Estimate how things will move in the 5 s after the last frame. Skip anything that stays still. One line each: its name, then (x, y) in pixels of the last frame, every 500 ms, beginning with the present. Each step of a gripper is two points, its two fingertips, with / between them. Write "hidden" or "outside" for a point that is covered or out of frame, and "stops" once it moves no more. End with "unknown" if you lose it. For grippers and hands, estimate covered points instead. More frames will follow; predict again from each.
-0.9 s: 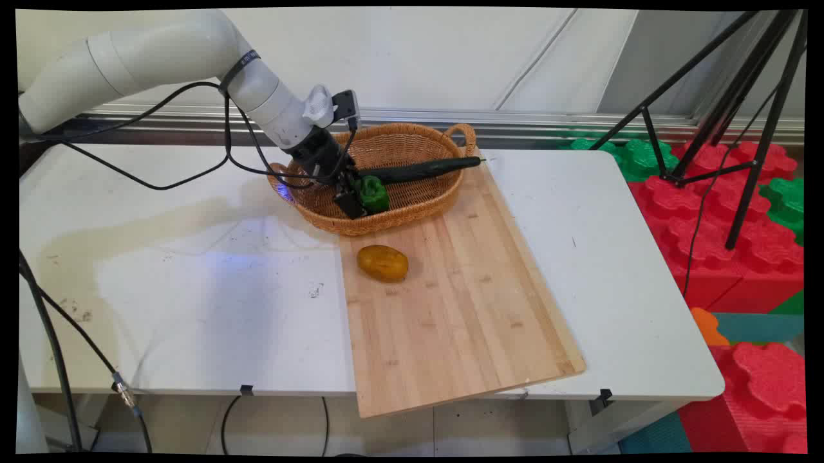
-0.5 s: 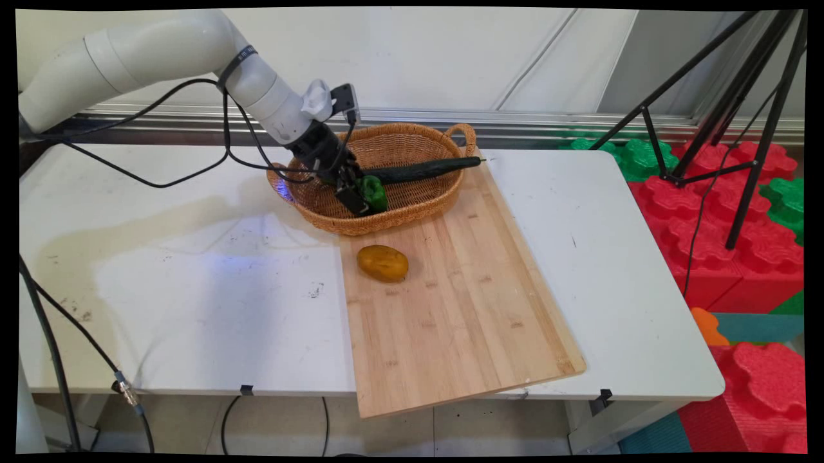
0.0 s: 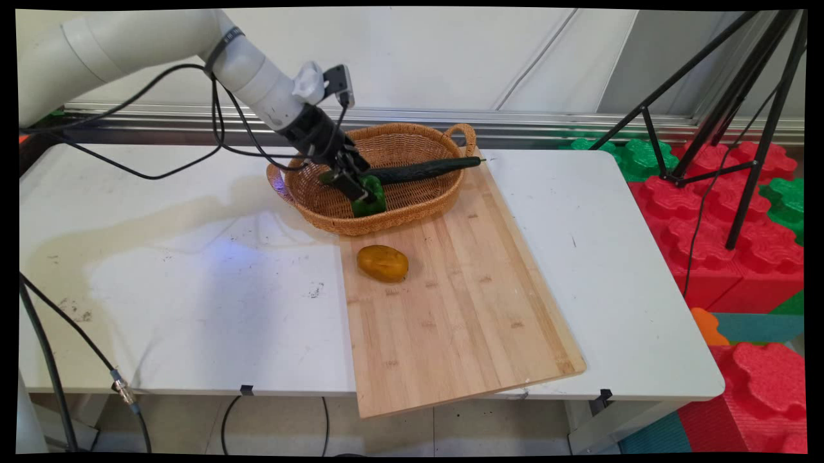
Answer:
black robot gripper: (366, 199)/(371, 172) (363, 192)/(365, 159) (354, 203)/(355, 166) (352, 225)/(351, 188) (359, 247)/(354, 207) (359, 272)/(357, 231) (363, 282)/(365, 238) (369, 286)/(378, 242) (376, 288)/(389, 248) (383, 284)/(393, 253) (382, 271)/(388, 240)

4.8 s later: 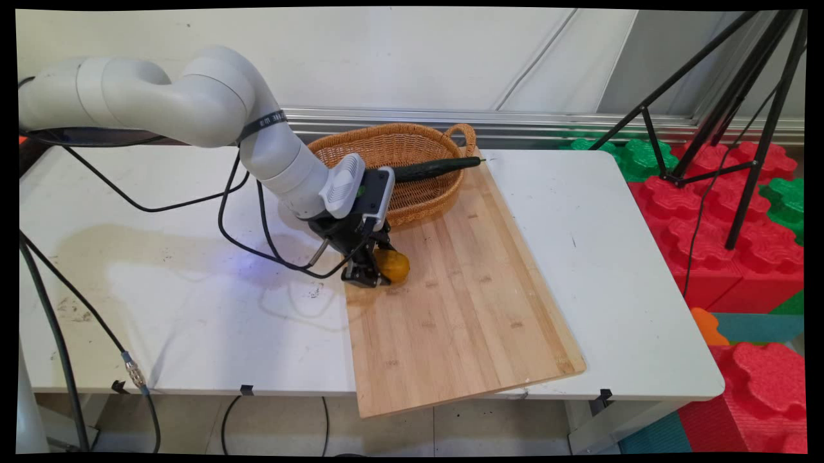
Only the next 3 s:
yellow-brown potato: (385, 265) (376, 237) (367, 209) (358, 179) (349, 147) (352, 133) (363, 134)
black robot gripper: (385, 283)/(393, 252) (378, 253)/(382, 223) (370, 223)/(371, 194) (363, 192)/(360, 164) (358, 158)/(352, 134) (362, 141)/(355, 122) (373, 141)/(364, 123)

